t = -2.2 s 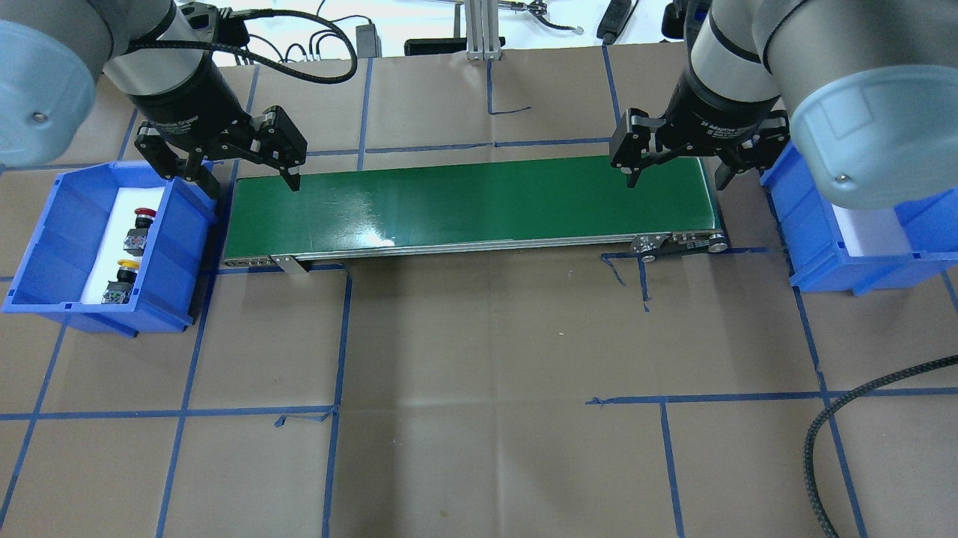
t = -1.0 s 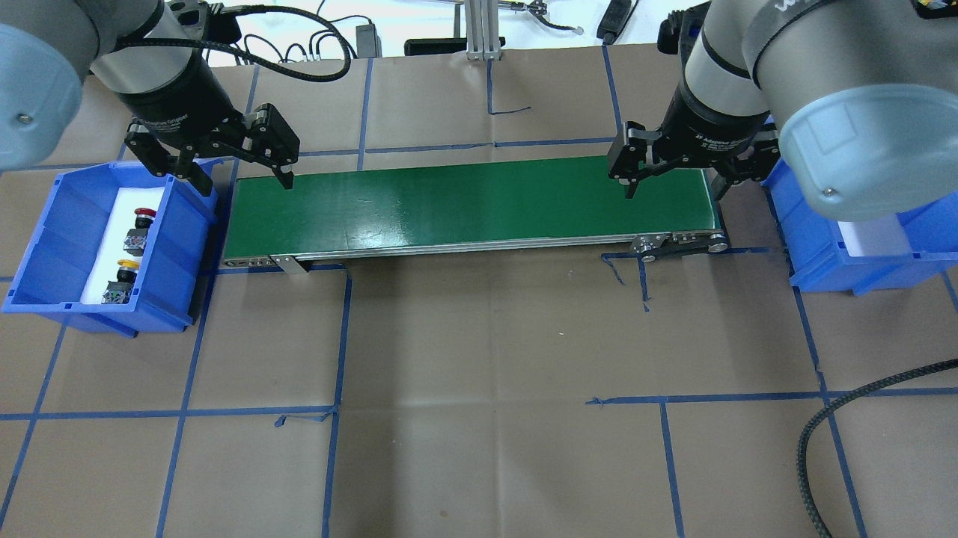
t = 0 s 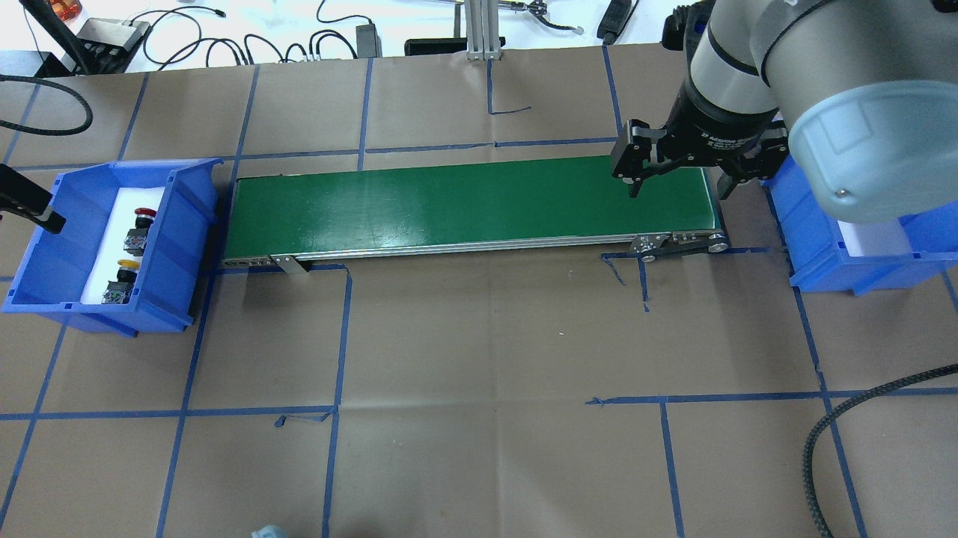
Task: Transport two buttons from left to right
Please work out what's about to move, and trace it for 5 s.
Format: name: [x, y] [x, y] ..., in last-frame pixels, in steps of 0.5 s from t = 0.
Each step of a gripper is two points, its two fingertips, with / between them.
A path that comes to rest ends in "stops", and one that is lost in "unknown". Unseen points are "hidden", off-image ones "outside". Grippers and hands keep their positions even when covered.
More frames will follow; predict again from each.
yellow-capped push button: [121, 281] [121, 281] [121, 281] [121, 281] [121, 281] [120, 280] [101, 268] [98, 241] [177, 214] [241, 197] [269, 200]
robot's left gripper: [4, 223]/[63, 226] outside/[55, 235] [50, 256]/[103, 258] [83, 275]/[133, 277] [96, 283]/[144, 285] [106, 286]/[145, 287] [105, 277]/[127, 277] [59, 239]/[83, 239] [139, 199]/[165, 195] [240, 207]/[265, 200] [263, 205]/[286, 199]

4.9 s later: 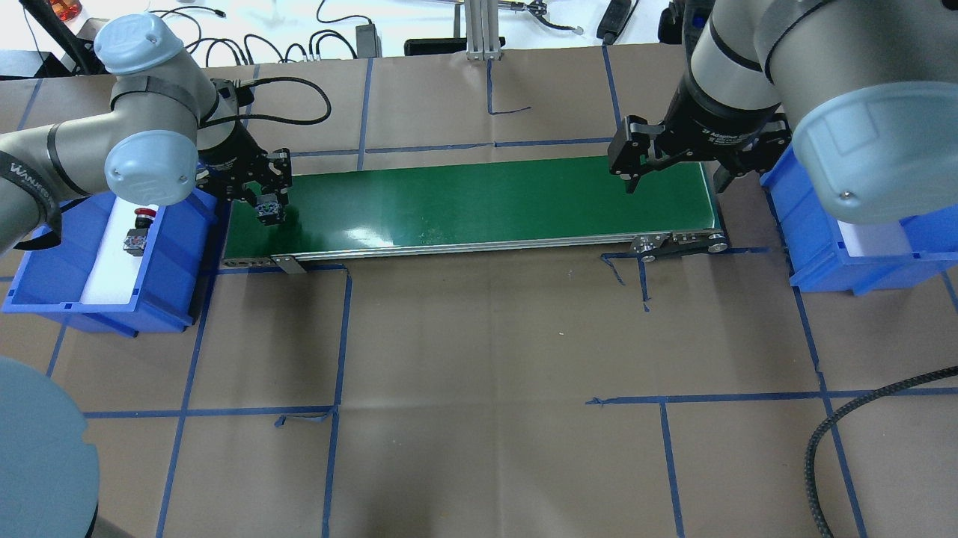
yellow-capped push button: [266, 199] [280, 202] [295, 203] [310, 202] [323, 201] [336, 201] [349, 200] [364, 199] [377, 197] [390, 197] [404, 195]
robot's left gripper: [260, 205]/[284, 199] [272, 208]/[295, 202] [252, 192]/[302, 180] [223, 170]/[281, 161] [158, 153]/[220, 150] [77, 174]/[135, 175] [68, 194]/[121, 194] [88, 220]/[138, 218] [107, 236]/[155, 234] [114, 241]/[162, 238] [119, 240]/[163, 237]

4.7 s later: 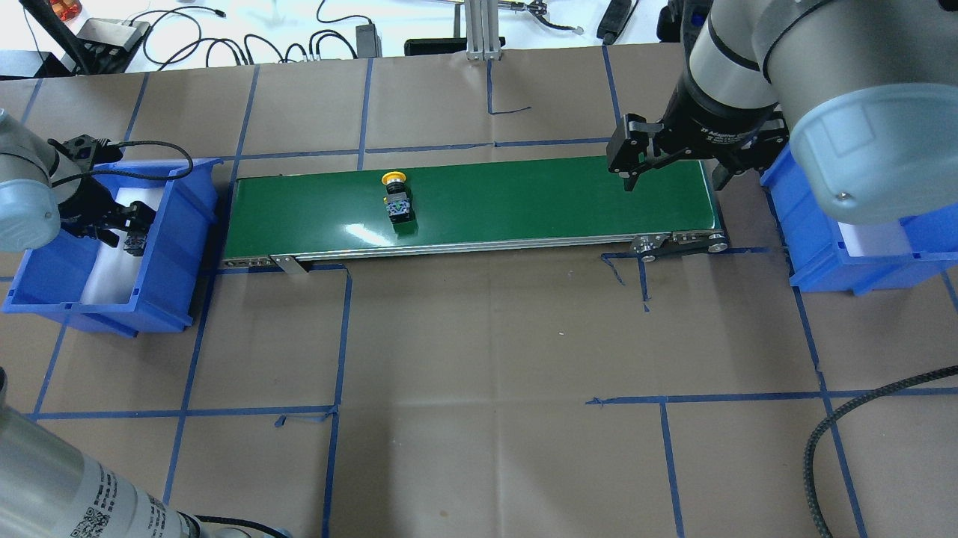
yellow-capped push button: [397, 196] [411, 195] [425, 194] [438, 194] [451, 193] [464, 192] [478, 190] [491, 190] [505, 189] [520, 188] [533, 187]
red-capped push button: [139, 232] [137, 225] [128, 212] [95, 185] [80, 163] [151, 150] [220, 156] [251, 181] [261, 195] [270, 202] [285, 202]
robot's left gripper: [116, 241]/[163, 238] [134, 239]/[159, 238] [123, 221]/[144, 221] [85, 191]/[108, 191] [66, 173]/[90, 172] [137, 157]/[162, 156] [220, 163]/[244, 161] [250, 189]/[273, 188] [257, 208]/[279, 206] [241, 206]/[285, 204] [220, 186]/[276, 182]

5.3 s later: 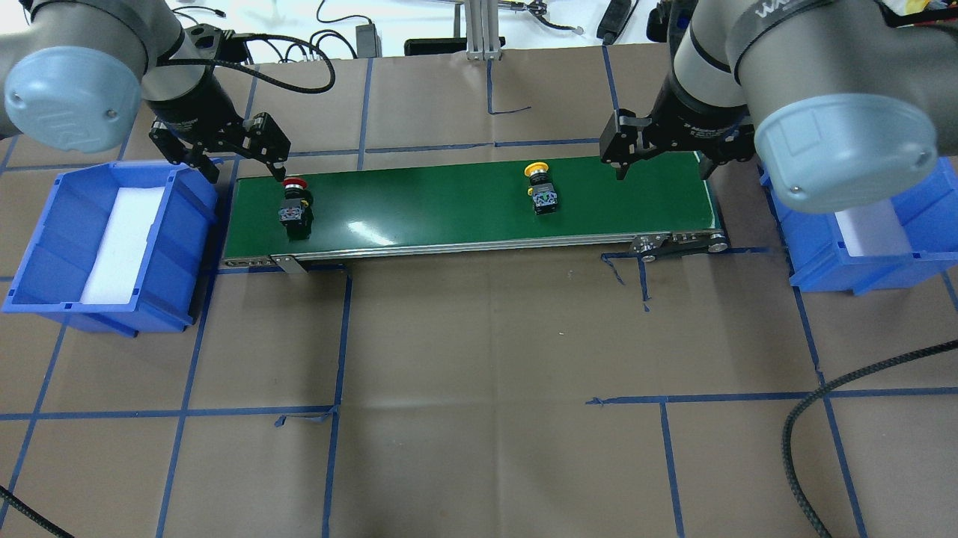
yellow-capped push button: [540, 187] [555, 185] [570, 185] [584, 184] [598, 184] [608, 184] [668, 149] [789, 152] [894, 164] [881, 189] [868, 213]
red-capped push button: [293, 202] [308, 202] [321, 202] [336, 200] [349, 200] [362, 199] [374, 199] [386, 198] [397, 197] [410, 196] [423, 195]
robot's left gripper: [219, 179]/[280, 177] [226, 190]/[292, 189] [220, 194]/[290, 189] [229, 193]/[300, 188] [227, 187]/[299, 181] [227, 188]/[298, 183] stops
robot's right gripper: [623, 172]/[699, 172] [597, 130]/[662, 131] [584, 139]/[642, 140] [566, 158]/[621, 161] [567, 185]/[619, 188] [595, 194]/[619, 194] [642, 161]/[668, 161] [818, 130]/[847, 128] [875, 183]/[904, 182] [859, 224]/[886, 224] [846, 245]/[871, 245]

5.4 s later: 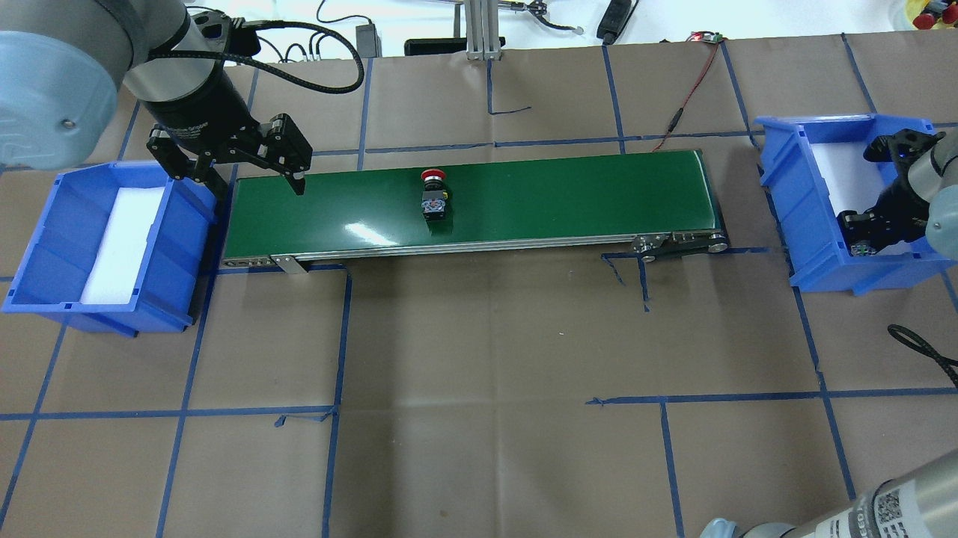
red-capped push button: [434, 194] [446, 193] [458, 192] [470, 191] [481, 190] [492, 190] [504, 189] [515, 188] [526, 188] [539, 187] [551, 186]
robot's right gripper: [838, 247]/[872, 247] [844, 223]/[902, 221] [876, 164]/[947, 161] [765, 152]/[837, 159] [667, 153]/[740, 159] [629, 152]/[700, 154] [625, 157]/[694, 160] [619, 162]/[686, 167] [617, 161]/[684, 166] [616, 159]/[682, 164] [612, 157]/[677, 161]

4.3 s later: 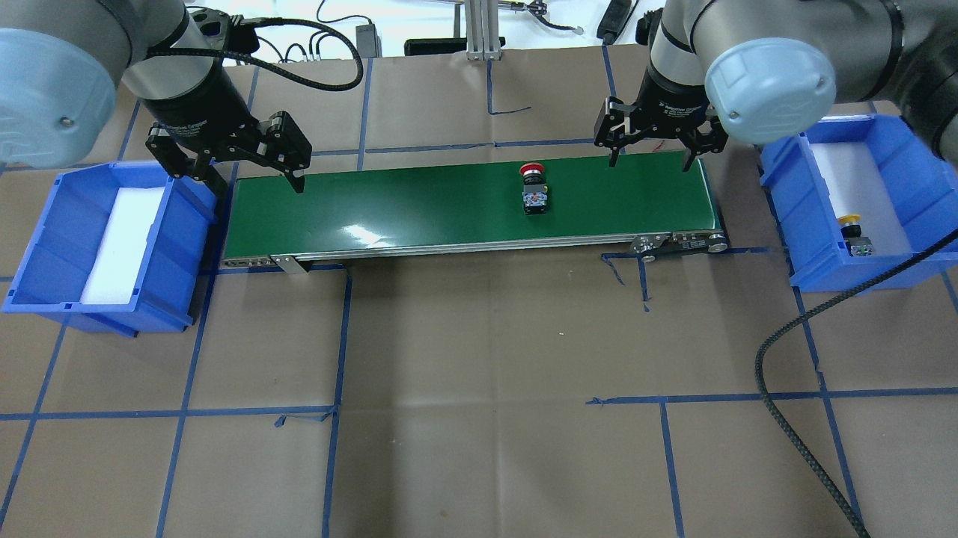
red-capped push button: [534, 187] [547, 186] [559, 186] [572, 185] [585, 184] [597, 183] [609, 182] [668, 154] [822, 104] [890, 113] [866, 154]
robot's right gripper: [617, 160]/[683, 165] [614, 159]/[680, 164] [605, 153]/[666, 157] [591, 153]/[649, 158] [584, 159]/[639, 164] [581, 174]/[633, 179] [593, 193]/[628, 195] [628, 166]/[652, 167] [794, 100]/[823, 98] [883, 124]/[910, 121] [850, 167]/[874, 164]

